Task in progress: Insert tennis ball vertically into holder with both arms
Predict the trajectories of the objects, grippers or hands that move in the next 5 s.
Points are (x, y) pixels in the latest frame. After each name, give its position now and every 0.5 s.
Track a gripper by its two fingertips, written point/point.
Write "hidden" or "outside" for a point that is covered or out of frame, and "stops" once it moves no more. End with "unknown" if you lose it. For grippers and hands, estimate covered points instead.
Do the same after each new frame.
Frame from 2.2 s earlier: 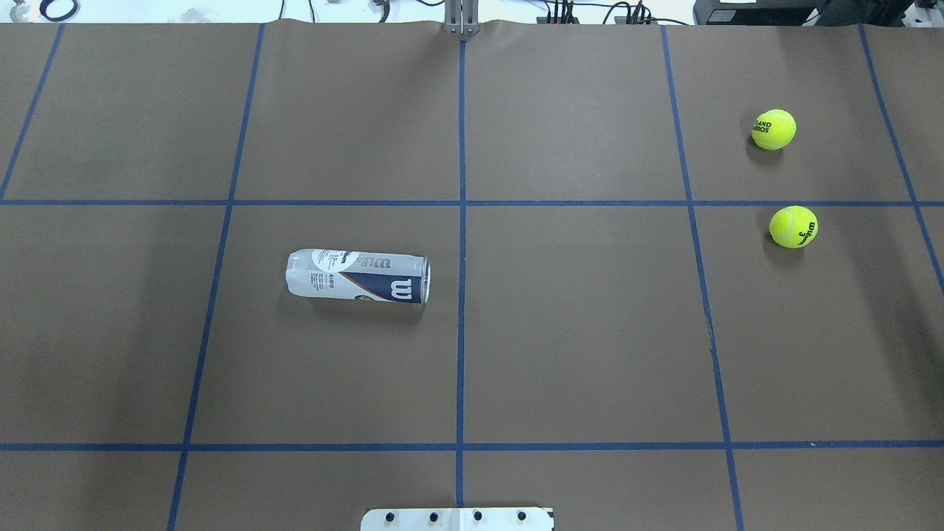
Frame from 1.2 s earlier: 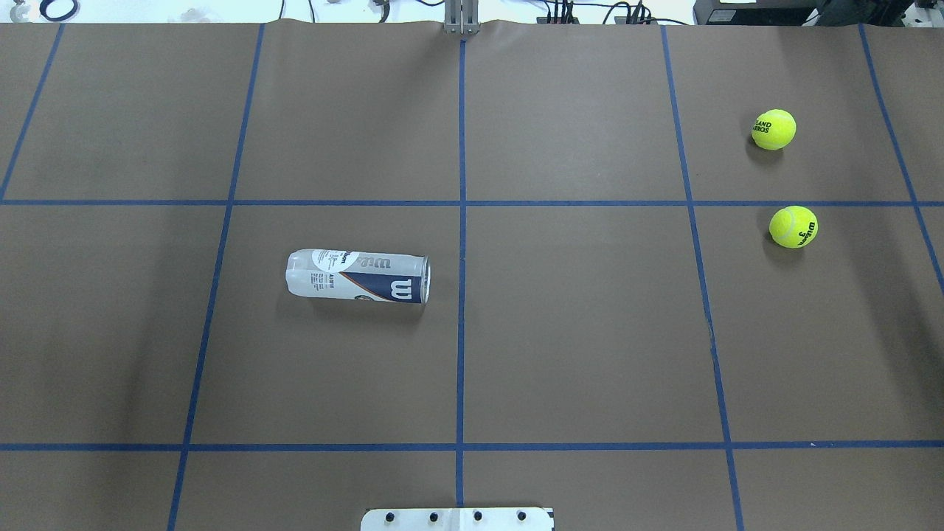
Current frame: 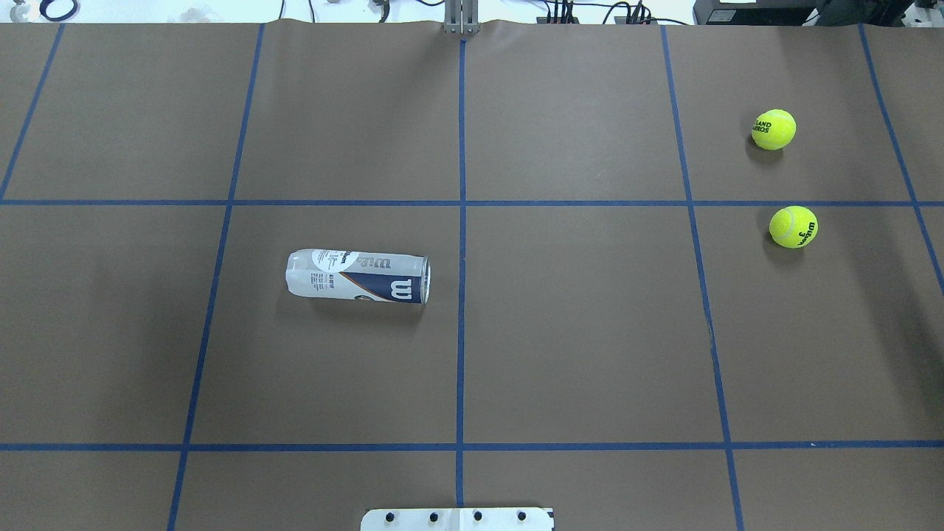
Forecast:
robot's left gripper: outside outside/(4, 95) (85, 58)/(118, 97) (221, 67)/(243, 113) (338, 132)/(350, 182) (403, 209)/(408, 263) (408, 234)/(407, 288) (412, 251)/(409, 304) (413, 251)/(411, 304) (412, 257)/(411, 309) (423, 260)/(422, 312)

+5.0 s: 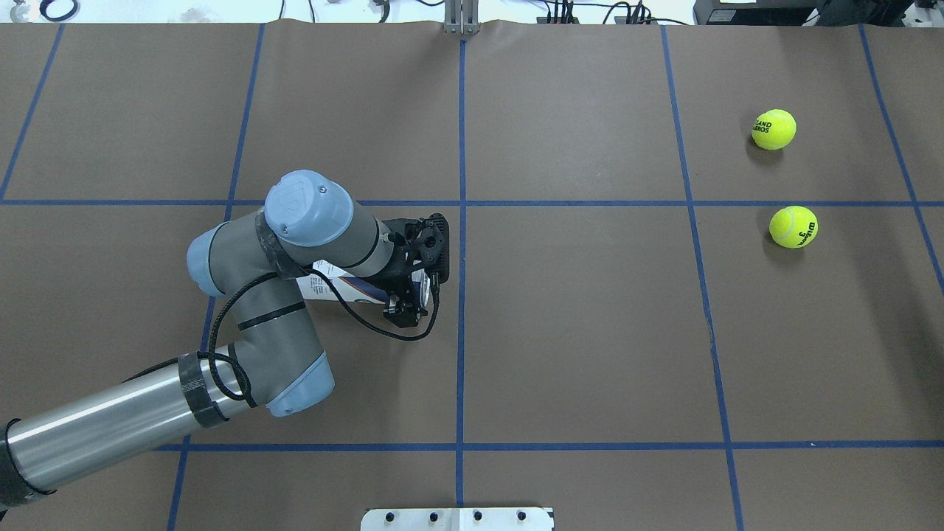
tennis ball can: (363, 279) (363, 276) (364, 273) (378, 269) (417, 246) (472, 198) (494, 164) (474, 157) (459, 176) (466, 188) (483, 184)
robot's left gripper: (422, 261)/(421, 312) (423, 253)/(424, 305) (422, 255)/(423, 301) (437, 245)/(438, 290) (477, 202)/(491, 251) (500, 134)/(532, 177) (502, 88)/(545, 118) (462, 88)/(504, 112) (458, 117)/(496, 142) (467, 128)/(505, 153) (465, 132)/(506, 160)

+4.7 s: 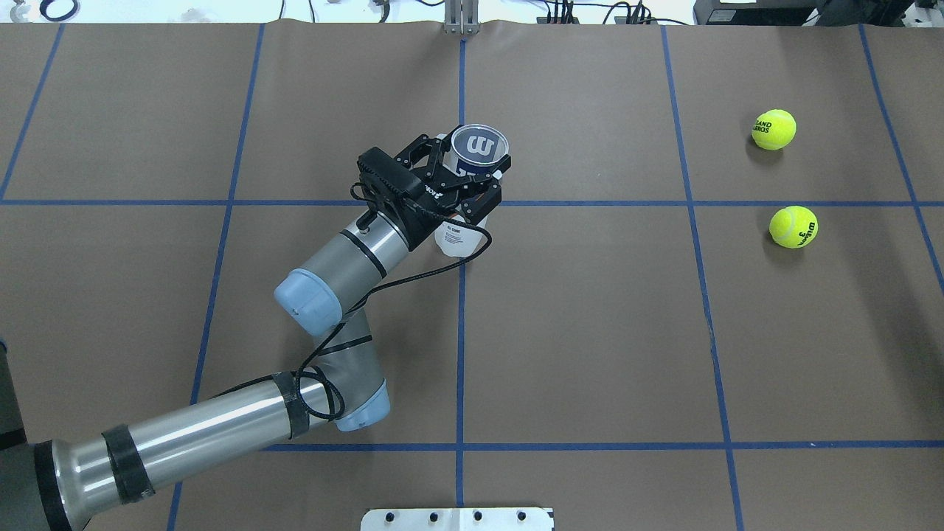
tennis ball can: (469, 192) (488, 181) (488, 181) (504, 180) stops
robot's left gripper: (467, 131)/(506, 157) (464, 132)/(506, 161) (463, 133)/(505, 161) (469, 130)/(512, 159) (483, 121)/(526, 153) (489, 101)/(531, 146) (445, 101)/(474, 154) (446, 133)/(471, 184) (458, 162)/(480, 213) (473, 160)/(497, 210) (484, 150)/(510, 200)

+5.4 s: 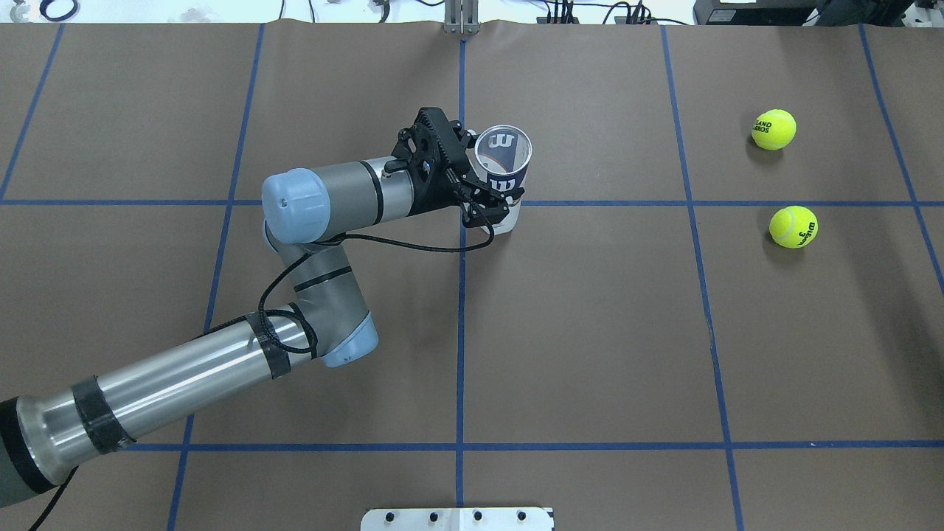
yellow Wilson tennis ball: (794, 227) (794, 227) (794, 227) (794, 227) (794, 227) (794, 227) (794, 227) (794, 227) (783, 221) (771, 215) (699, 192)
robot's left gripper: (492, 142)/(520, 192) (499, 144)/(526, 192) (507, 146)/(531, 187) (510, 139)/(534, 180) (504, 143)/(527, 186) (501, 144)/(524, 187) (501, 145)/(524, 188) (501, 144)/(524, 188) (502, 142)/(525, 186) (501, 142)/(525, 186) (476, 148)/(498, 190)
robot's right gripper: outside outside outside outside (869, 191)/(925, 198) (792, 223)/(845, 228) (773, 224)/(825, 227) (773, 223)/(825, 225) (766, 220)/(808, 221) (749, 210)/(785, 212) (679, 156)/(720, 166)

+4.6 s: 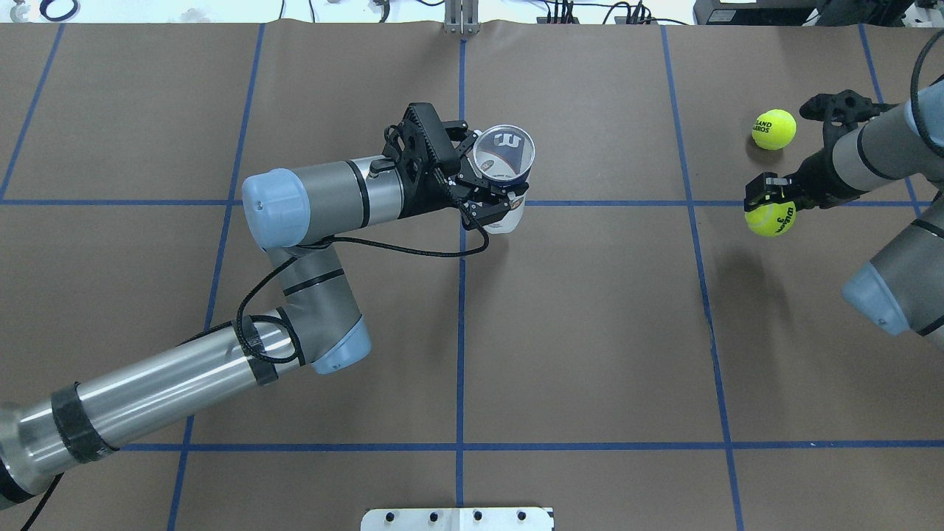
tennis ball can: (501, 180) (479, 185) (457, 191) (451, 199) (456, 204) stops
yellow Wilson tennis ball: (770, 214) (690, 189) (611, 164) (560, 146) (527, 130) (488, 126) (464, 175) (458, 235) stops
robot's left gripper: (501, 143)/(524, 186) (471, 148)/(494, 191) (450, 152)/(469, 194) (450, 162)/(471, 201) (455, 168)/(476, 207) stops
robot's right gripper: (744, 205)/(780, 208) (671, 152)/(712, 163) (582, 142)/(624, 162) (537, 131)/(580, 155) (512, 115)/(557, 140) (462, 108)/(508, 130) (442, 124)/(490, 145) (433, 123)/(497, 151) (440, 125)/(505, 152) (560, 110)/(624, 122) (695, 87)/(752, 86)

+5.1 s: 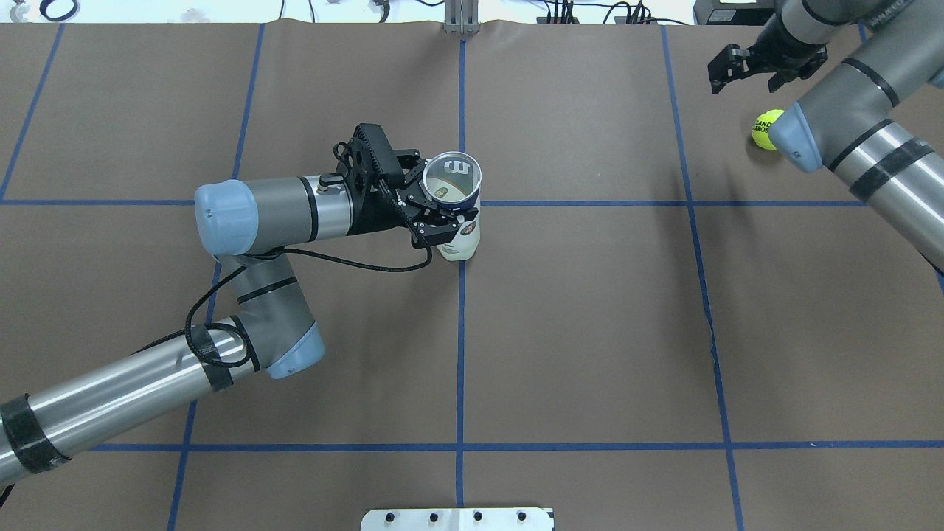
yellow Roland Garros tennis ball: (773, 130) (773, 130) (773, 130) (773, 130) (773, 130) (769, 123) (736, 101) (656, 91) (545, 105) (472, 134) (457, 162)
robot's right gripper: (713, 91)/(766, 89) (761, 103)/(810, 98) (758, 106)/(806, 102) (753, 120)/(800, 115) (750, 132)/(797, 127) (750, 134)/(784, 130) (718, 105)/(753, 106) (638, 88)/(676, 101) (513, 96)/(556, 119) (438, 136)/(483, 161) (434, 152)/(482, 177)

